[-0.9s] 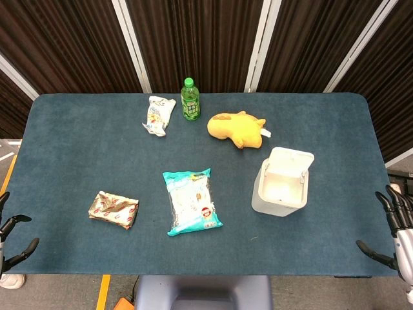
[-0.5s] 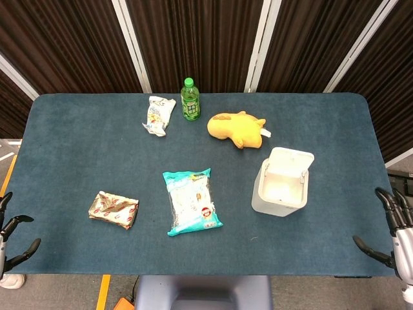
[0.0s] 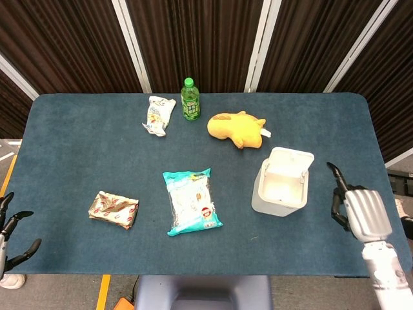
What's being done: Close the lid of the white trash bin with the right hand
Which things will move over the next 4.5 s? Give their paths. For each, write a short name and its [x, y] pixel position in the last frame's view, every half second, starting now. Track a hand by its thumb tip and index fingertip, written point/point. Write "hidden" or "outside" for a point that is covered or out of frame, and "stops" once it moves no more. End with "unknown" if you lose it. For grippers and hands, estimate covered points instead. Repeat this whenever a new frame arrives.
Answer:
left robot hand: [40, 240]/[33, 213] [37, 239]/[26, 205] [37, 239]/[26, 205] [37, 238]/[26, 204] [37, 239]/[25, 204] [35, 239]/[22, 204] [33, 239]/[19, 203] [33, 239]/[18, 203] [34, 240]/[20, 203] [39, 240]/[26, 203]
right robot hand: [334, 214]/[328, 163] [292, 191]/[286, 147] [285, 182]/[281, 139] [288, 184]/[285, 142] [292, 198]/[285, 157] [298, 215]/[287, 176] [304, 228]/[292, 190] [305, 229]/[293, 190] [303, 231]/[289, 195] [338, 220]/[337, 183]

